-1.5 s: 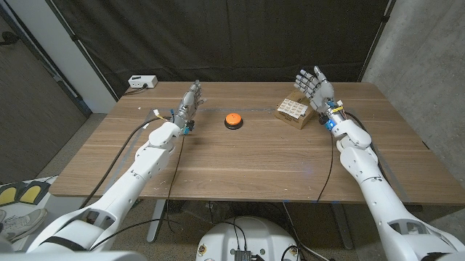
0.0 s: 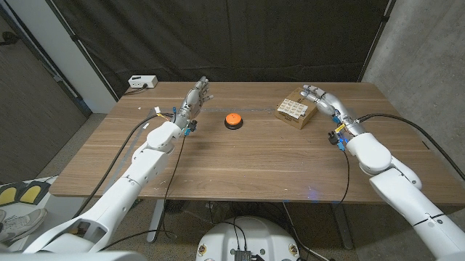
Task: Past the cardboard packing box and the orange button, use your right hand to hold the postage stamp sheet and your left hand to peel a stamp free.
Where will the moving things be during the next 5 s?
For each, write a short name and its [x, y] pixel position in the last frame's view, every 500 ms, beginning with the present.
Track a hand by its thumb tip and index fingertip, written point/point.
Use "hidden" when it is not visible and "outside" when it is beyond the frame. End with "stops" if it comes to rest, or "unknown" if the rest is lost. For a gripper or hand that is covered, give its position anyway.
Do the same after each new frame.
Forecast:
right robot hand: [304, 86]/[302, 93] [296, 96]/[296, 92] [288, 106]/[291, 91] [281, 115]/[287, 90] [278, 115]/[286, 93] [274, 116]/[285, 95] [274, 117]/[285, 97] [278, 116]/[289, 98] [283, 115]/[294, 99] [288, 111]/[295, 104] [290, 106]/[295, 103]

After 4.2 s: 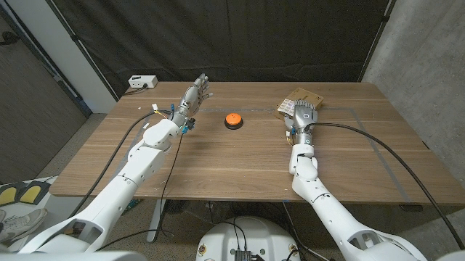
postage stamp sheet: [291, 107] [292, 106] [290, 100] [288, 91] [286, 82] [278, 82] [273, 90] [276, 85] [281, 79] [280, 78] [276, 76]
left robot hand: [213, 94]/[204, 73] [212, 94]/[204, 73] [212, 93]/[205, 72] [214, 92]/[209, 71] [216, 91]/[212, 70] [218, 90]/[214, 70] [219, 88]/[223, 71] [228, 82]/[229, 73] [237, 83]/[237, 77] [247, 80]/[247, 75] [252, 79]/[253, 73]
right robot hand: [286, 115]/[295, 102] [290, 109]/[294, 105] [291, 104]/[295, 101] [289, 94]/[294, 91] [287, 83]/[292, 81] [281, 81]/[287, 80] [276, 89]/[281, 88] [279, 84]/[285, 84] [284, 77]/[290, 79] [282, 76]/[289, 78] [278, 75]/[285, 76]

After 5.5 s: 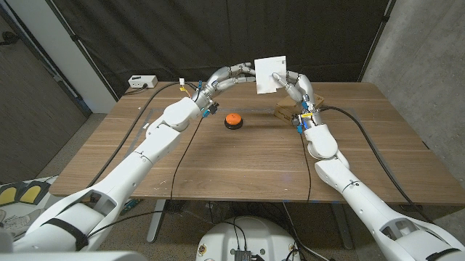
postage stamp sheet: [271, 75] [266, 74] [263, 73] [260, 70] [252, 68] [243, 59] [243, 55] [245, 58] [242, 65] [243, 74] [246, 81]
left robot hand: [256, 79]/[257, 73] [257, 81]/[258, 74] [257, 81]/[257, 75] [254, 78]/[252, 73] [245, 74]/[243, 69] [232, 64]/[230, 60] [231, 57]/[230, 54] [234, 57]/[233, 54] [232, 61]/[232, 58] [234, 71]/[235, 67] [238, 78]/[239, 75]
right robot hand: [273, 74]/[280, 75] [269, 73]/[275, 74] [265, 74]/[272, 73] [266, 72]/[270, 69] [264, 79]/[265, 71] [267, 83]/[269, 75] [273, 85]/[275, 75] [272, 85]/[275, 74] [275, 80]/[274, 83] [278, 70]/[272, 84] [279, 66]/[269, 86]

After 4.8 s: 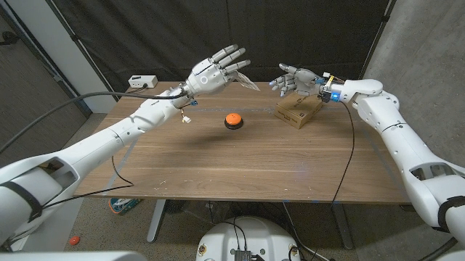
postage stamp sheet: [244, 80] [249, 82] [254, 80] [260, 80] [264, 81] [265, 79] [268, 75] [271, 70] [273, 65] [274, 63] [274, 62]
small postage stamp: hidden hidden hidden hidden [254, 76] [255, 74] [257, 72] [259, 67] [261, 63] [262, 61] [262, 59]
left robot hand: [236, 78]/[237, 74] [242, 79]/[243, 75] [246, 77]/[247, 73] [250, 77]/[251, 73] [252, 80]/[253, 76] [254, 84]/[256, 76] [256, 90]/[259, 73] [257, 89]/[258, 71] [253, 77]/[251, 69] [247, 66]/[244, 56] [253, 67]/[249, 54]
right robot hand: [280, 65]/[270, 83] [277, 67]/[268, 90] [274, 71]/[264, 95] [272, 71]/[262, 94] [269, 73]/[263, 87] [265, 77]/[265, 83] [265, 74]/[266, 78] [270, 69]/[272, 73] [272, 67]/[276, 68] [273, 66]/[277, 65] [272, 66]/[277, 63]

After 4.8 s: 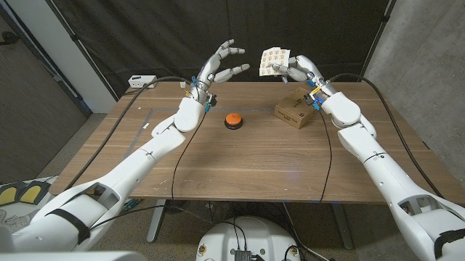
postage stamp sheet: [275, 62] [272, 61] [270, 60] [268, 58] [265, 57] [262, 57] [260, 56] stops
small postage stamp: [262, 60] [260, 59] [258, 58] [256, 57] [254, 56] [249, 56] [248, 55] [248, 55] [250, 56] [248, 55] [244, 51]
left robot hand: [249, 66]/[245, 51] [255, 68]/[253, 57] [257, 67]/[256, 59] [256, 64]/[254, 59] [255, 62]/[251, 59] [248, 58]/[247, 55] [252, 64]/[249, 54] [252, 65]/[250, 57] [250, 61]/[249, 58] [249, 58]/[248, 56] [245, 54]/[243, 52]
right robot hand: [272, 66]/[278, 64] [270, 66]/[275, 63] [267, 65]/[273, 62] [264, 64]/[270, 61] [262, 63]/[267, 59] [259, 62]/[265, 59] [256, 62]/[263, 58] stops

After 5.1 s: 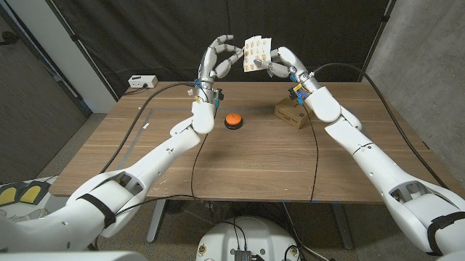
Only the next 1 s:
postage stamp sheet: [257, 54] [264, 48] [271, 43]
small postage stamp: [243, 51] [233, 46] [224, 42]
left robot hand: [243, 53]/[242, 51] [234, 48]/[226, 40] [224, 42]/[210, 28]
right robot hand: [254, 61]/[261, 57] [258, 58]/[267, 52] [261, 56]/[273, 46]

